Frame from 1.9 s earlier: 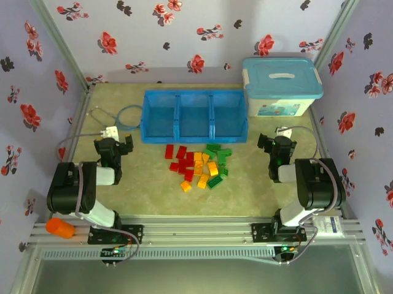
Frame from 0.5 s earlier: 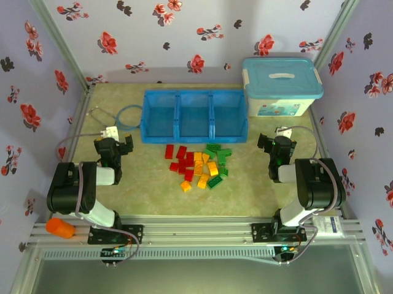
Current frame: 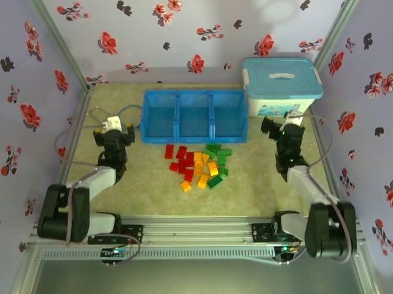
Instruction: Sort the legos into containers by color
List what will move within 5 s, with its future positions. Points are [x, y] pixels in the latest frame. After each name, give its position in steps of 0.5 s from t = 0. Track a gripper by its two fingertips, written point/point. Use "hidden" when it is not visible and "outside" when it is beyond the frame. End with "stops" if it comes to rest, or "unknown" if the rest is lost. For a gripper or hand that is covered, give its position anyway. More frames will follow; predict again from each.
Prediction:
long red lego brick: [170, 151] [170, 151] [170, 151] [170, 151] [170, 151] hidden hidden hidden hidden [161, 124] [165, 128]
robot's left gripper: [102, 129]/[125, 125] [129, 128]/[152, 125] [157, 157]/[171, 158] [157, 161]/[169, 161] [163, 150]/[174, 150] [164, 152]/[173, 152] [165, 153]/[172, 153] [161, 148]/[167, 149] [157, 121]/[163, 121] [158, 121]/[164, 121] [151, 123]/[168, 123]
robot's right gripper: [270, 118]/[292, 124] [255, 131]/[275, 140] [246, 149]/[266, 157] [242, 156]/[260, 163] [242, 156]/[259, 163] [242, 156]/[260, 163] [242, 156]/[260, 163] [242, 156]/[260, 163] [242, 158]/[259, 165] [242, 160]/[259, 167] [241, 161]/[258, 168]

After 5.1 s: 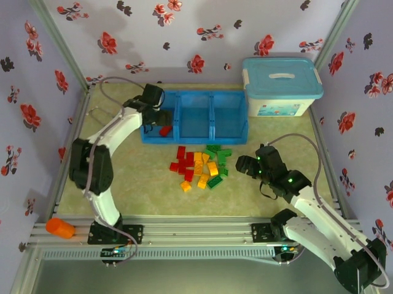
long green lego brick: [215, 182] [215, 182] [215, 182] [215, 182] [213, 183] [212, 184] hidden hidden hidden hidden [229, 131]
robot's left gripper: [150, 120]/[167, 120] [143, 139]/[159, 138] [139, 163]/[153, 161] [140, 166]/[155, 165] [141, 168]/[155, 166] [141, 168]/[155, 167] [142, 168]/[156, 167] [146, 175]/[159, 175] [151, 180]/[164, 180] stops
robot's right gripper: [241, 162]/[257, 168] [228, 165]/[244, 167] [218, 174]/[234, 177] [212, 173]/[224, 177] [212, 175]/[224, 180] [211, 179]/[221, 184] [217, 180]/[223, 183] [222, 159]/[228, 161] [234, 128]/[240, 129] [227, 125]/[233, 125] [223, 121]/[239, 123]

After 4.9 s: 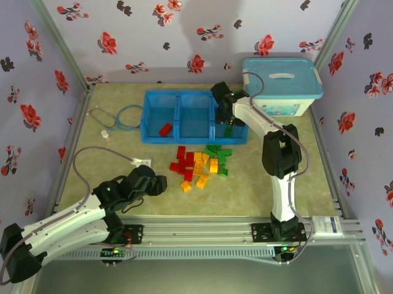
long yellow lego brick: [202, 181] hidden hidden hidden hidden hidden hidden hidden [195, 115] [197, 129] [197, 129]
robot's left gripper: [151, 179]/[164, 179] [158, 173]/[172, 174] [181, 177]/[193, 181] [196, 179]/[208, 184] [198, 179]/[211, 184] [199, 181]/[206, 184] [194, 141]/[200, 142] [199, 107]/[205, 107] [190, 115]/[200, 115] [186, 116]/[204, 117] [172, 154]/[190, 157]
robot's right gripper: [224, 121]/[239, 122] [221, 131]/[238, 133] [228, 151]/[245, 154] [244, 150]/[261, 157] [248, 153]/[265, 161] [248, 153]/[265, 161] [255, 148]/[271, 158] [258, 134]/[273, 144] [257, 137]/[272, 147] [253, 137]/[268, 145] [235, 159]/[251, 162]

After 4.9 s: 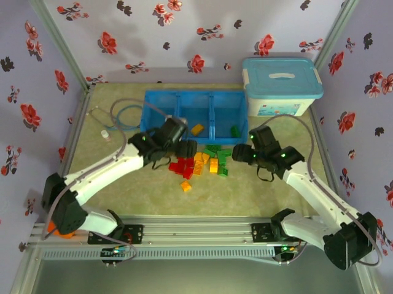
small green lego brick: [223, 172] [223, 172] [223, 172] [223, 172] hidden hidden hidden [226, 126] [223, 129] [221, 133] [220, 135]
robot's left gripper: [175, 144]/[193, 146] [172, 174]/[189, 178] [161, 181]/[178, 184] [159, 183]/[175, 185] [159, 184]/[174, 185] [161, 184]/[175, 185] [161, 187]/[175, 188] [161, 188]/[176, 189] [164, 188]/[179, 189] [169, 187]/[184, 188] [177, 185]/[193, 188]
robot's right gripper: [237, 153]/[253, 156] [225, 167]/[241, 169] [220, 172]/[235, 173] [219, 172]/[230, 173] [219, 171]/[226, 172] [219, 145]/[227, 146] [224, 129]/[231, 130] [219, 123]/[234, 126] [222, 113]/[244, 118] [227, 125]/[250, 130] [232, 147]/[254, 152]

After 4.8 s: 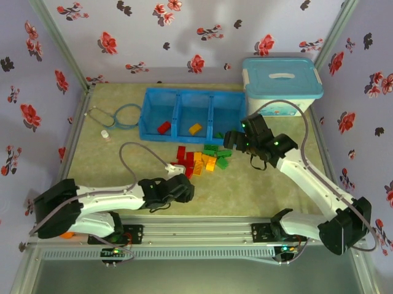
robot's left gripper: [175, 186]/[190, 189] [179, 185]/[193, 187] [183, 184]/[193, 185] [183, 183]/[191, 184] [185, 165]/[193, 166] [187, 137]/[195, 138] [191, 124]/[198, 124] [186, 121]/[205, 123] [167, 135]/[187, 138] [154, 161]/[173, 164] [148, 167]/[166, 169]
robot's right gripper: [229, 140]/[252, 144] [235, 150]/[257, 156] [236, 151]/[257, 157] [236, 152]/[257, 159] [237, 153]/[258, 160] [238, 156]/[259, 164] [239, 157]/[259, 165] [239, 161]/[259, 168] [233, 167]/[254, 173] [236, 152]/[254, 158] [236, 147]/[253, 153]

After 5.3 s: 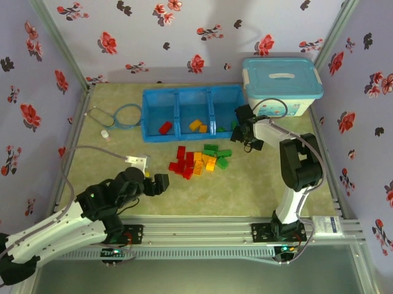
small red lego brick: [173, 167] [173, 167] [173, 167] [173, 167] [171, 167] [160, 167] hidden hidden hidden [171, 131] [170, 132]
robot's left gripper: [150, 174]/[167, 175] [156, 177]/[174, 179] [156, 167]/[169, 166] [165, 161]/[174, 160] [165, 162]/[171, 161] [152, 162]/[163, 159] [157, 169]/[165, 168] [156, 155]/[162, 154] [160, 123]/[167, 123] [147, 128]/[164, 126] [140, 158]/[156, 156]
robot's right gripper: [238, 139]/[255, 145] [229, 148]/[248, 153] [223, 158]/[243, 162] [224, 158]/[242, 162] [222, 157]/[240, 162] [219, 154]/[238, 159] [218, 153]/[237, 158] [216, 153]/[235, 158] [213, 154]/[231, 158] [195, 160]/[212, 160] [181, 170]/[195, 170]

